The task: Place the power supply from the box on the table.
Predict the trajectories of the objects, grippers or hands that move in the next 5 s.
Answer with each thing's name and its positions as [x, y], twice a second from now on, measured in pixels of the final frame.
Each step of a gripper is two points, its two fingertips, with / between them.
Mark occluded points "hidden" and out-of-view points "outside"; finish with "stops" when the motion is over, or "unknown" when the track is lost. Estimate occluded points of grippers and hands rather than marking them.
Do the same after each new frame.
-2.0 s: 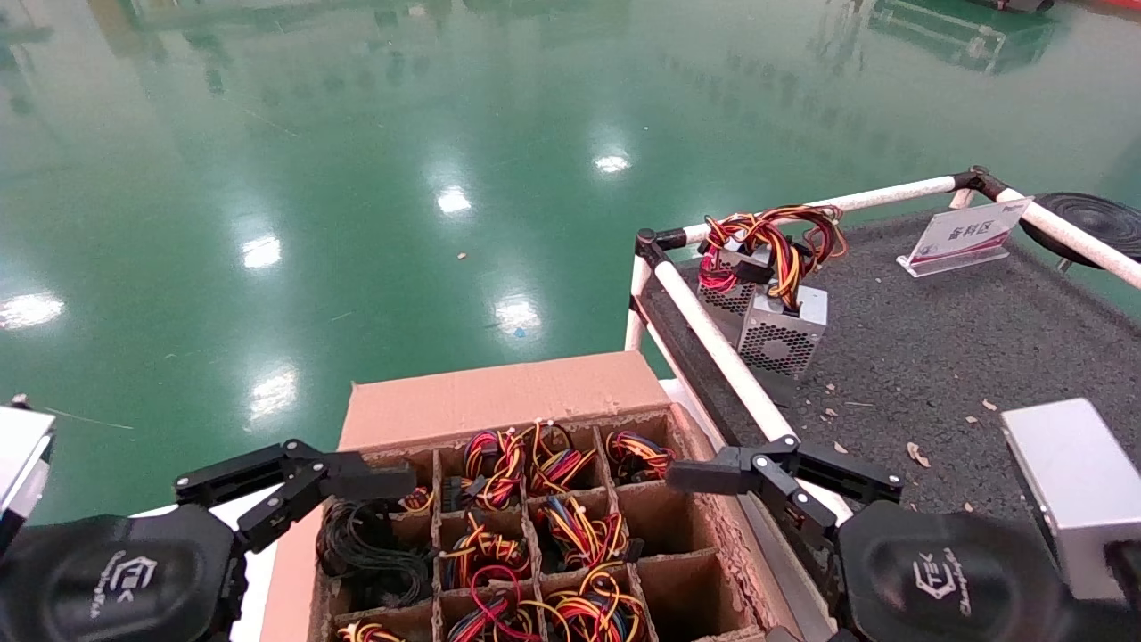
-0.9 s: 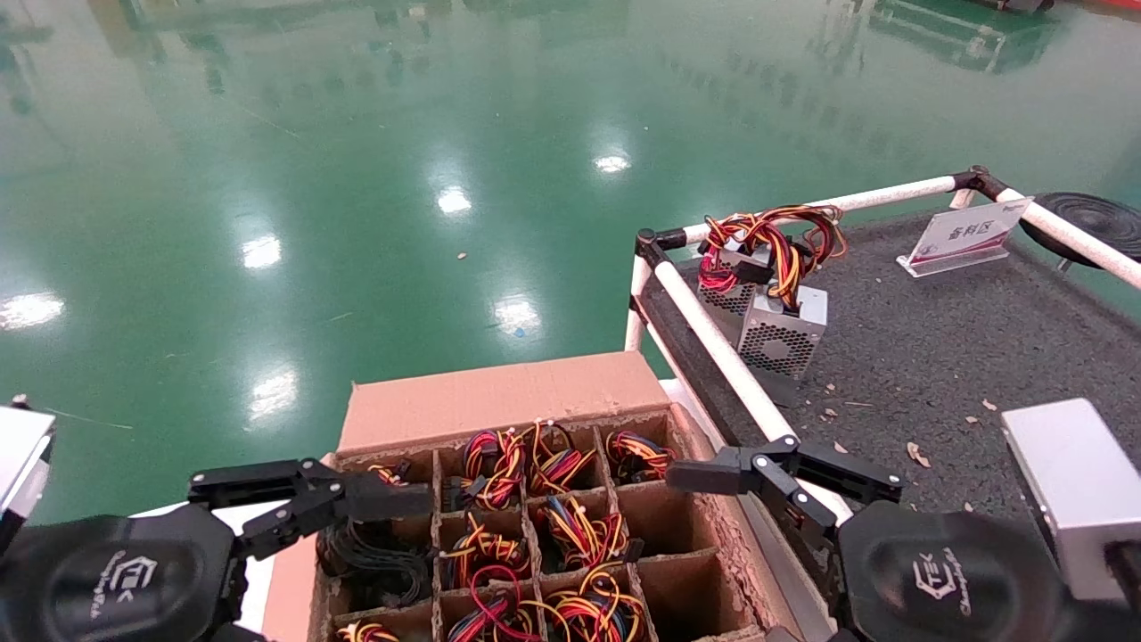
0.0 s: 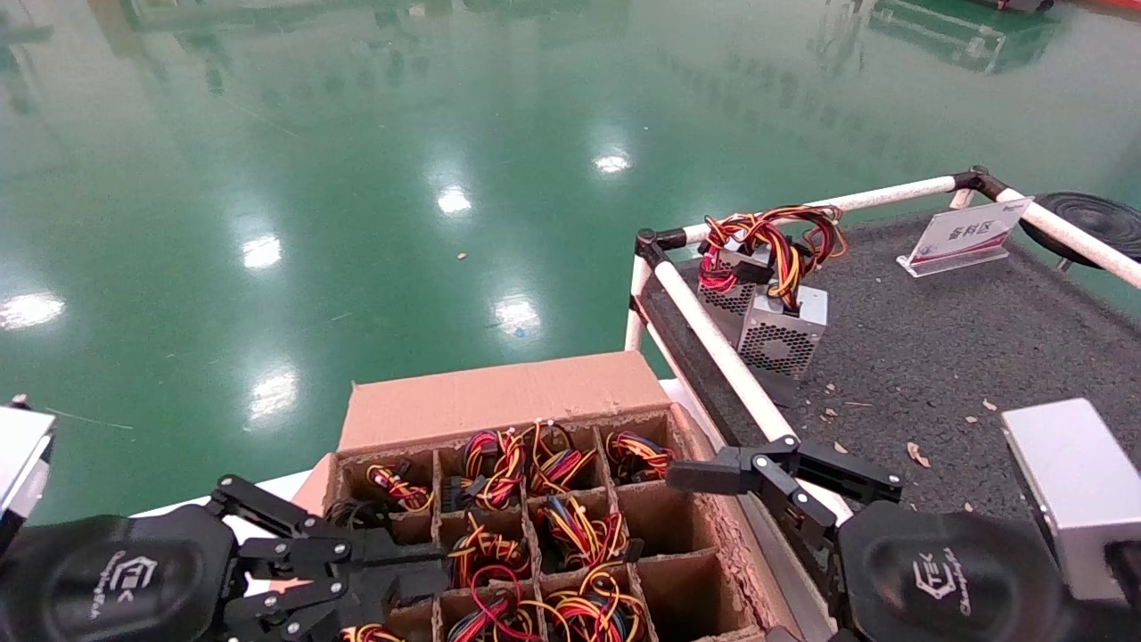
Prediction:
grey power supply with coloured cables: [638, 485] [638, 485] [638, 485] [638, 485] [638, 485] [638, 485] [638, 485] [638, 485] [638, 485] [638, 478] [645, 419]
left gripper: [448, 560]/[449, 578] [448, 558]/[449, 580] [440, 519]/[444, 631] [423, 491]/[426, 640] [417, 483]/[420, 640] stops
right gripper: [669, 474]/[663, 640] [669, 474]/[663, 640] [715, 471]/[685, 606] [731, 440]/[692, 544] [705, 423]/[664, 512] [669, 411]/[626, 488] [653, 419]/[616, 481] [643, 432]/[616, 475] [638, 441]/[626, 461] [635, 428]/[626, 443] [644, 310]/[635, 323]

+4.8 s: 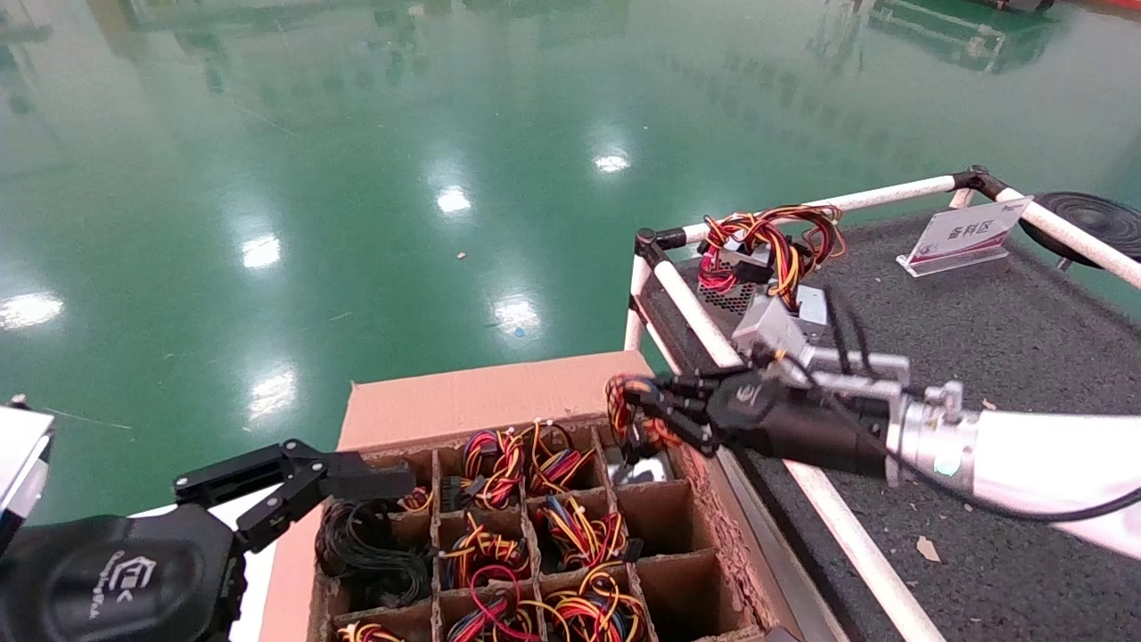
grey power supply with coloured cables: [642, 462] [651, 355] [717, 177] [888, 268] [954, 323] [933, 334] [913, 345] [887, 354] [852, 361] [838, 363] [833, 366]
right gripper: [636, 382]/[628, 396] [656, 203]/[647, 214] [781, 27]/[772, 43] [977, 5]/[972, 25] [1066, 139]/[1057, 159] [1034, 167]/[1025, 185] [1002, 195]/[993, 212] [958, 222]/[949, 236] [898, 245]/[889, 256] [880, 259]/[869, 271] [877, 266]/[860, 283]

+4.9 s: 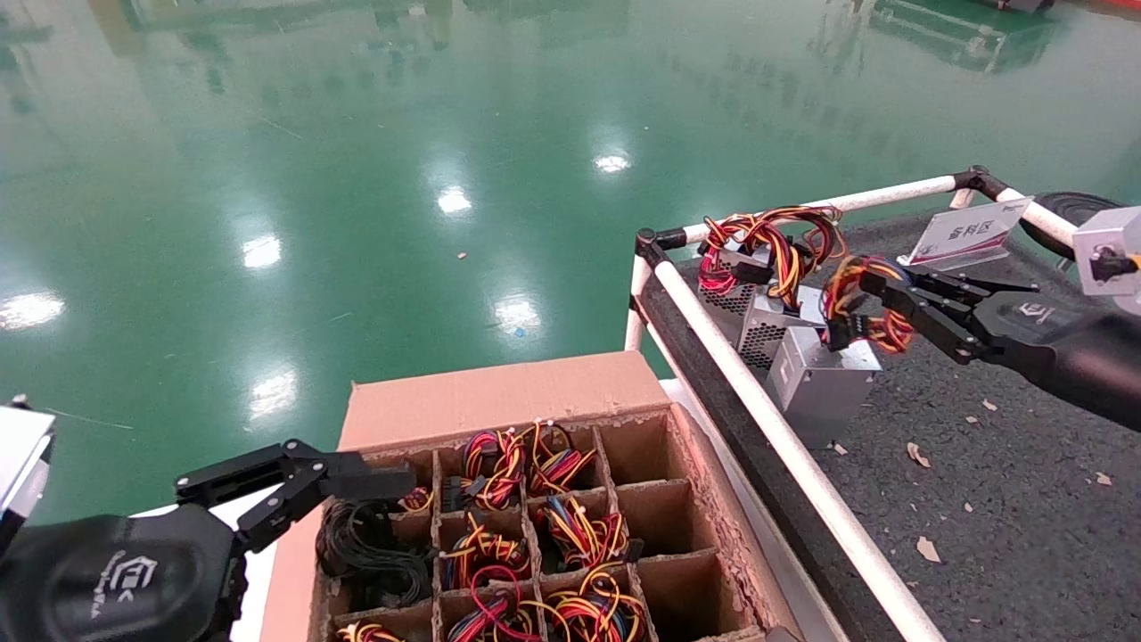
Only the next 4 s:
right gripper: [874, 268]/[861, 282] [893, 262]/[855, 286] [874, 265]/[830, 309] [846, 272]/[801, 336] [811, 293]/[768, 380] [747, 378]/[721, 489] [683, 462]/[675, 598] [661, 489]/[658, 640] [666, 478]/[662, 640]

